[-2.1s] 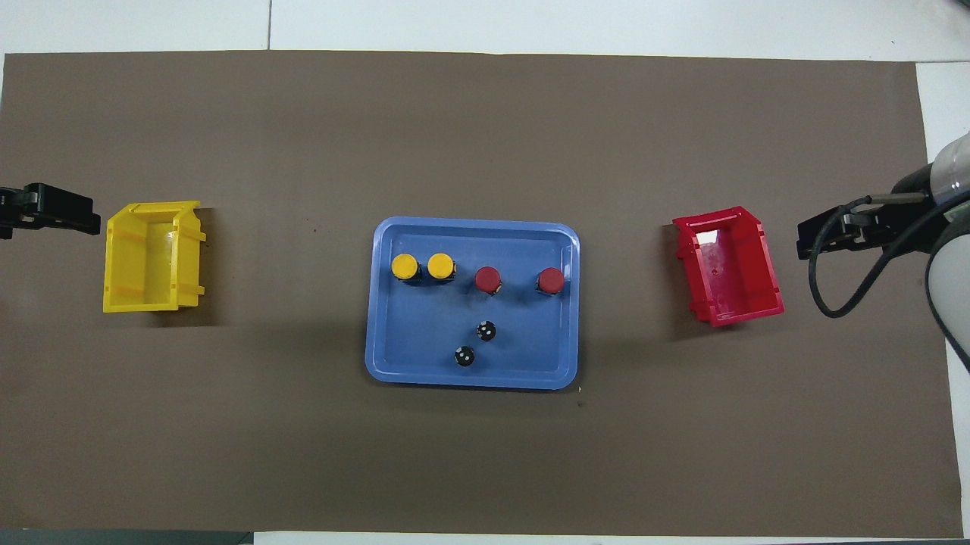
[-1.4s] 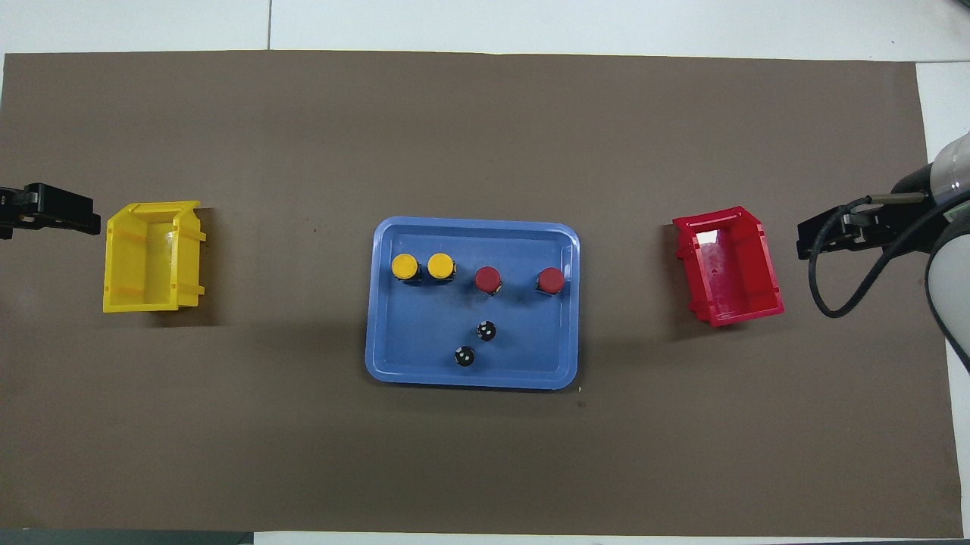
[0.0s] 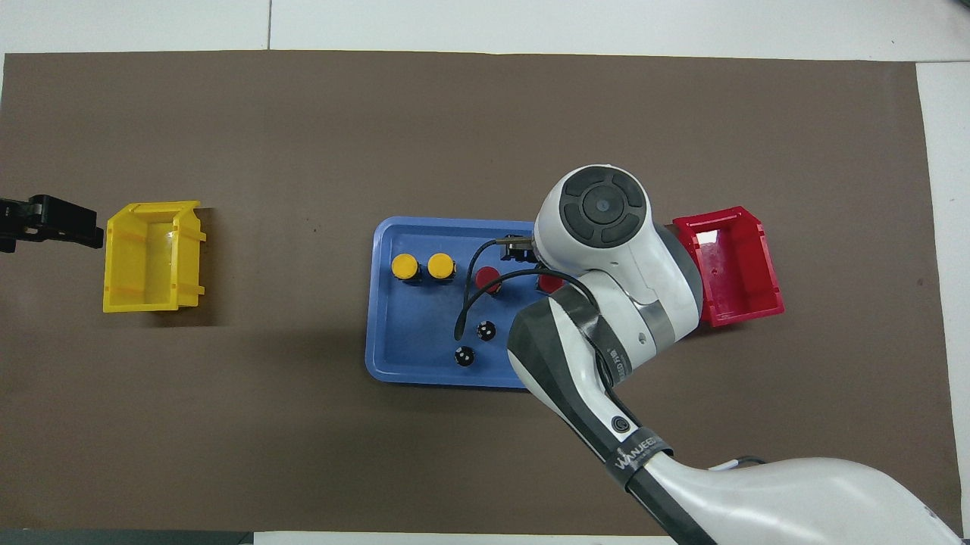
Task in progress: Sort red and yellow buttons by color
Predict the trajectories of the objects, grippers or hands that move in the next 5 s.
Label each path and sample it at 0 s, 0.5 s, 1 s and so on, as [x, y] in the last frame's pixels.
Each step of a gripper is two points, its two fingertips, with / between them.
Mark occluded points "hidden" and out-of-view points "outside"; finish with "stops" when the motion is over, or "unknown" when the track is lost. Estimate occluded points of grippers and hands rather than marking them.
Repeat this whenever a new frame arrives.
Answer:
red push button: [550, 280] hidden hidden hidden hidden hidden hidden hidden hidden [735, 288] [735, 288]
yellow push button: [405, 268] [405, 268] [405, 268] [405, 268] [405, 268] [405, 268] [405, 268] hidden [275, 237] [94, 250] [117, 271]
robot's left gripper: [93, 238]/[11, 243] [101, 246]/[19, 254] [105, 257]/[23, 266] [267, 228]/[206, 244] [384, 236]/[342, 252] [409, 251]/[368, 265] [415, 261]/[375, 274] [412, 256]/[388, 263] [286, 220]/[258, 226] [87, 252]/[60, 252] [122, 267]/[97, 266]
robot's right gripper: [583, 260]/[525, 259] [570, 275]/[527, 275] [562, 276]/[538, 276] [674, 239]/[645, 241] [774, 245]/[747, 250] [755, 263]/[731, 269] [750, 273]/[726, 278] [750, 280]/[726, 286] [761, 272]/[728, 279] [704, 233]/[654, 236] [543, 253]/[493, 252]

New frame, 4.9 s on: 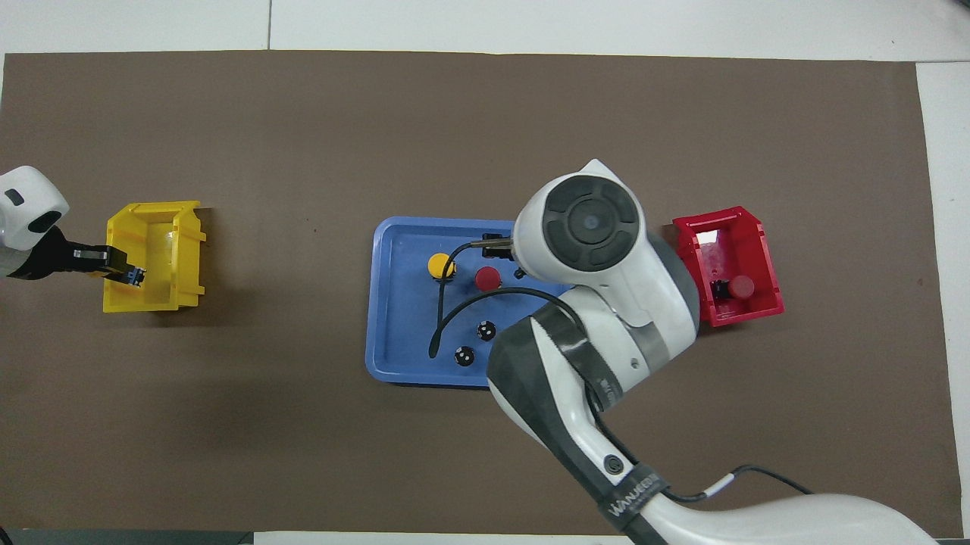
red push button: [488, 280] hidden hidden hidden hidden hidden hidden [732, 253] stops
yellow push button: [114, 271] [127, 272] [141, 273] [152, 274] [152, 274] hidden [152, 274] stops
yellow push button: [441, 266] [441, 266] [441, 266] [441, 266] [441, 266] [441, 266] hidden hidden [338, 226] [139, 206] [133, 228]
robot's left gripper: [117, 266]/[91, 265] [146, 269]/[122, 269] [163, 269]/[139, 269] [158, 263]/[119, 263] [229, 234]/[165, 243] [432, 262]/[373, 273] [462, 259]/[410, 269] [453, 261]/[426, 267] [373, 221]/[345, 228] [142, 199]/[112, 201] [132, 220]/[105, 222]
robot's right gripper: [559, 249]/[508, 248] [515, 270]/[468, 269] [508, 277]/[470, 278] [502, 274]/[477, 274] [614, 229]/[586, 231] [750, 215]/[723, 222] [741, 227]/[716, 234] [748, 234]/[724, 241] [740, 243]/[717, 251] [741, 245]/[716, 254] [774, 231]/[728, 246]

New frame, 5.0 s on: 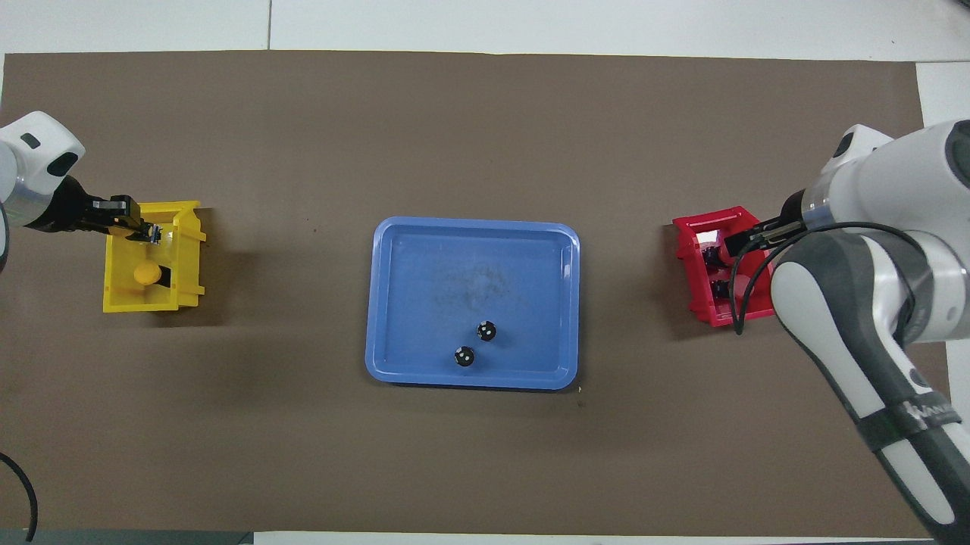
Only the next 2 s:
robot's left gripper: [134, 222]/[108, 225] [155, 230]/[130, 232] [160, 227]/[126, 230] [135, 211]/[85, 215] [78, 218]/[1, 219]
robot's right gripper: [781, 229]/[733, 244] [893, 233]/[813, 246] [960, 237]/[876, 242] [958, 238]/[874, 243] [951, 235]/[867, 241]

